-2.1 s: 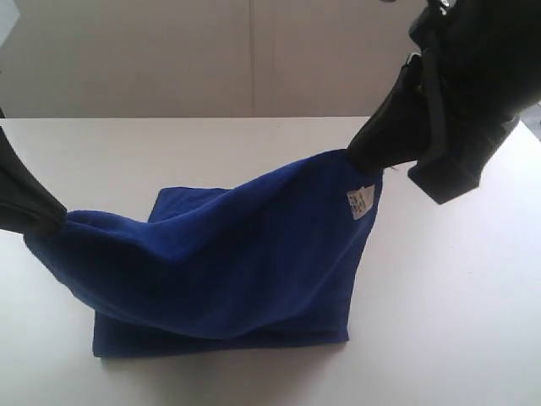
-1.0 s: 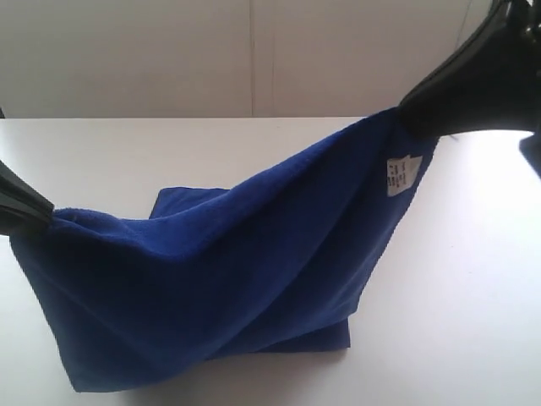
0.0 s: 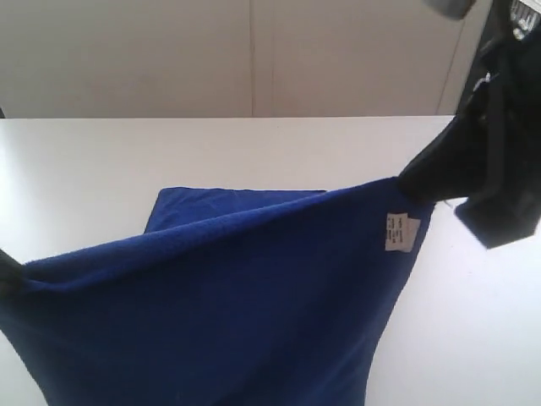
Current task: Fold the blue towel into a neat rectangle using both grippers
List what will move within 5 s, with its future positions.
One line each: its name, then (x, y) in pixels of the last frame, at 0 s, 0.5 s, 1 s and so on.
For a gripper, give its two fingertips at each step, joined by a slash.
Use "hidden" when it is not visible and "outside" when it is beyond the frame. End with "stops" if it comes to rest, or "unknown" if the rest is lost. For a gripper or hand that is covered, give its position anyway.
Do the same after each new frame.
blue towel: (228, 304) (216, 309) (219, 309) (222, 307) (222, 301) (223, 301) (227, 301) (234, 285) (230, 282) stops
robot's left gripper: outside (46, 247)/(47, 255) (100, 228)/(103, 233) (106, 224)/(108, 229) (107, 199)/(109, 204) (114, 206)/(117, 211) (132, 204)/(135, 208) (137, 179)/(140, 183) (139, 177)/(141, 181) (150, 177)/(153, 181) (156, 184)/(158, 188)
robot's right gripper: (413, 180)/(414, 179) (369, 216)/(370, 215) (340, 235)/(340, 234) (351, 222)/(351, 221) (352, 189)/(353, 189) (342, 210)/(343, 210) (349, 208)/(350, 207) (356, 158)/(357, 158) (345, 171)/(346, 170) (341, 176)/(342, 175) (339, 181)/(340, 181)

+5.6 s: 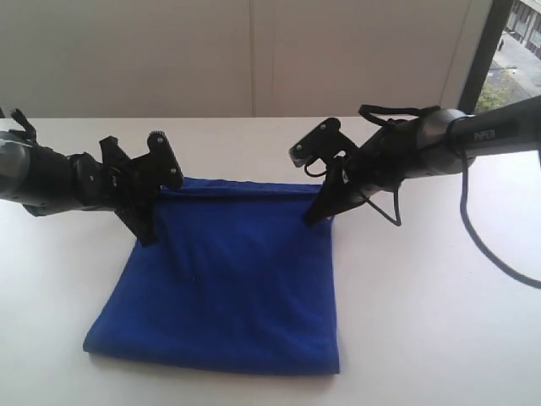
blue towel: (227, 282) (227, 282) (227, 282) (227, 282) (227, 282) (226, 283) (226, 295) (234, 305) stops
robot's left gripper: (156, 191)/(158, 195) (150, 181)/(162, 201) (136, 143)/(165, 182) (149, 144)/(169, 163) (158, 294)/(159, 296) (138, 364)/(139, 366) (157, 395)/(158, 397) (135, 372)/(136, 375) (167, 235)/(169, 237) (179, 230)/(181, 231) (184, 215)/(186, 217)
robot's right gripper: (331, 198)/(332, 198) (322, 205)/(335, 194) (320, 191)/(347, 165) (361, 152)/(382, 139) (268, 277)/(268, 277) (279, 342)/(279, 342) (307, 360)/(307, 360) (326, 380)/(327, 380) (256, 315)/(256, 314) (180, 373)/(180, 373) (180, 382)/(180, 382)

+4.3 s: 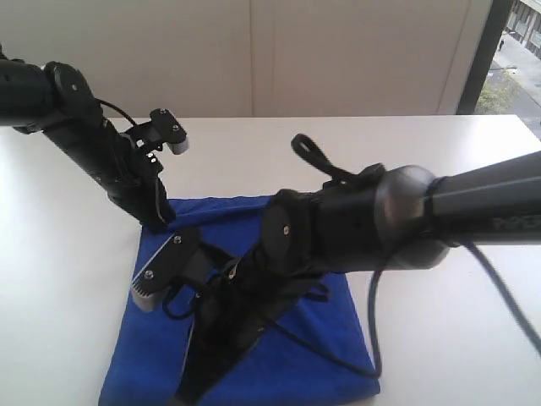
robot's left gripper: (170, 219)/(172, 220) (183, 230)/(184, 232) (182, 192)/(183, 194) (172, 174)/(173, 176) (175, 213)/(177, 215) (172, 204)/(174, 205) (167, 195)/(168, 197) (145, 189)/(146, 191) (163, 196)/(164, 197) (134, 394)/(135, 398) outside
robot's right gripper: (193, 358)/(193, 358) (181, 380)/(181, 380) (179, 383)/(179, 382) (179, 383)/(179, 382) (180, 384)/(180, 384) (180, 384)/(180, 384) (180, 385)/(180, 385) (181, 380)/(181, 380) (290, 231)/(290, 231) (336, 311)/(336, 310) (340, 345)/(340, 345)

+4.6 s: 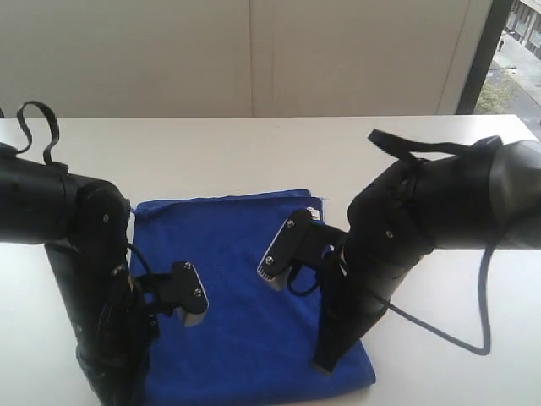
blue towel: (236, 305) (232, 306) (227, 307) (220, 308) (220, 308) (220, 308) (220, 308) (220, 308) (220, 308) (222, 310) (220, 321)
robot's left gripper: (133, 400)/(134, 404) outside (107, 396)/(108, 399) (99, 343)/(99, 361) (83, 382)/outside (109, 362)/outside (97, 375)/outside (99, 363)/outside (91, 370)/outside (84, 395)/(82, 402) (51, 404)/outside
robot's right gripper: (335, 320)/(335, 320) (340, 345)/(340, 345) (330, 314)/(330, 314) (330, 319)/(334, 288) (355, 396)/(344, 346) (343, 393)/(332, 343) outside/(342, 361) outside/(333, 363) outside/(337, 382) outside outside

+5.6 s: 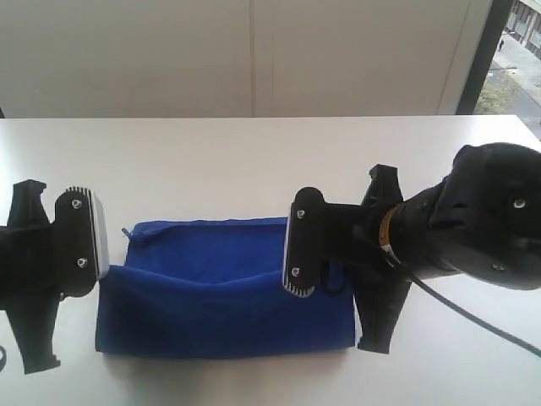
blue towel: (227, 292) (230, 276) (227, 265) (221, 263) stops
robot's left gripper: (96, 269)/(98, 275) (120, 222)/(122, 227) (139, 215)/(140, 219) (125, 217)/(127, 221) (134, 220)/(136, 224) (128, 195)/(147, 232) (114, 192)/(118, 195) (152, 214)/(154, 215) (148, 215)/(149, 217) (141, 210)/(142, 211) (105, 124)/(107, 126)
robot's right gripper: (344, 268)/(344, 266) (335, 218)/(335, 216) (325, 209)/(325, 208) (313, 217)/(313, 216) (314, 217)/(314, 215) (311, 238)/(323, 198) (325, 177)/(325, 176) (310, 206)/(310, 206) (309, 215)/(309, 214) (312, 197)/(312, 197) (246, 207)/(246, 207)

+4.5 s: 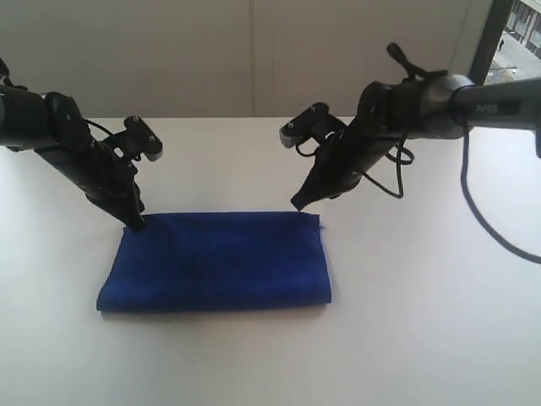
blue towel: (217, 264) (217, 264) (228, 257) (242, 250) stops
robot's left gripper: (141, 210)/(142, 211) (105, 124)/(107, 126) outside outside outside outside outside outside outside outside outside
robot's right gripper: (312, 197)/(312, 197) (246, 207)/(246, 207) (251, 236)/(251, 235) (271, 213)/(271, 213) (284, 146)/(284, 146) (368, 103)/(368, 103) (497, 202)/(497, 202) (482, 253)/(483, 253) stops

